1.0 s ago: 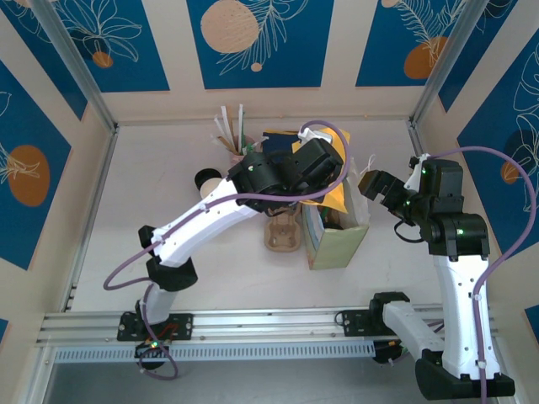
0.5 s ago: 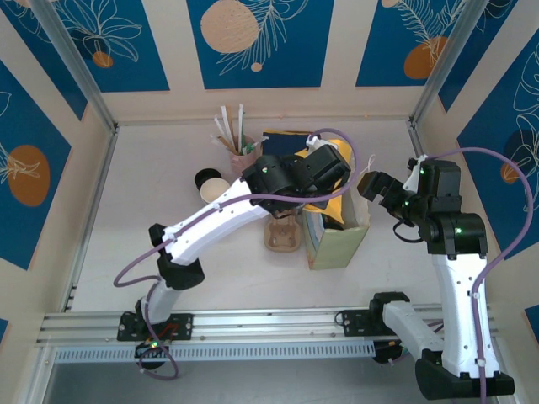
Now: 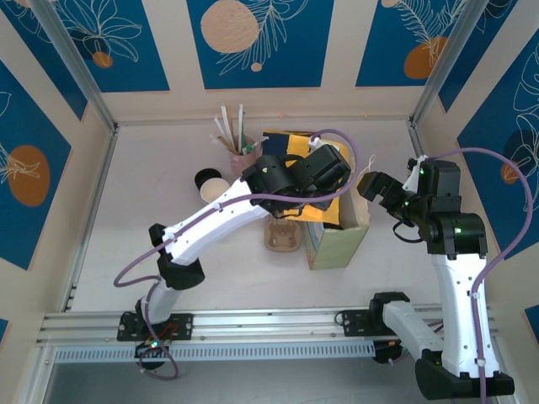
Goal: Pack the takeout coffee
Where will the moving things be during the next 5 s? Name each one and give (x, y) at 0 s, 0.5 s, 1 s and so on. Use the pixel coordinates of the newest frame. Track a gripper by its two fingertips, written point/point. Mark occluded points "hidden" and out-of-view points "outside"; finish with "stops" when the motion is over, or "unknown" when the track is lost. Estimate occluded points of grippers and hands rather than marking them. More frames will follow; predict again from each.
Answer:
yellow napkin: (317, 179) (319, 192) (335, 203) stops
robot's left gripper: (310, 181)/(327, 188) (311, 174)/(334, 182) (306, 164)/(333, 173) (291, 162)/(326, 174) (240, 153)/(278, 159) (184, 157)/(220, 155) (152, 181)/(184, 176) (137, 197)/(168, 193) (148, 191)/(177, 188) (157, 196)/(186, 196) (163, 191)/(191, 193)
robot's right gripper: (366, 184)/(394, 200) (365, 183)/(393, 200) (365, 182)/(393, 198) (364, 181)/(392, 197) (371, 158)/(401, 174) (388, 143)/(417, 163) (388, 171)/(413, 191) (360, 186)/(386, 198) (349, 182)/(376, 188) (348, 188)/(375, 192) (344, 189)/(371, 190)

